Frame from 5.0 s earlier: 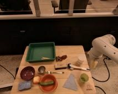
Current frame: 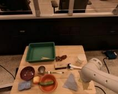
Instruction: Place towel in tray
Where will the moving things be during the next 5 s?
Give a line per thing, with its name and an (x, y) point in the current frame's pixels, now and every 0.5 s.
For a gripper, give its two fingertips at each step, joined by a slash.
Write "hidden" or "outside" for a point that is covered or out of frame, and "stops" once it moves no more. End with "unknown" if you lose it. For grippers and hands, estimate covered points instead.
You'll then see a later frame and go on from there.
robot's right gripper: (84, 87)/(78, 72) (81, 89)/(75, 74) (78, 91)/(73, 76) (76, 92)/(72, 77) (76, 92)/(72, 78) (76, 93)/(72, 79) stops

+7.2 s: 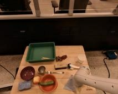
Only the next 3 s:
robot's right gripper: (77, 91)/(71, 77) (76, 91)/(70, 77) (75, 88)/(71, 79) (73, 84)/(73, 82) (73, 83)/(73, 82) (74, 82)/(73, 82) (74, 82)/(74, 81)

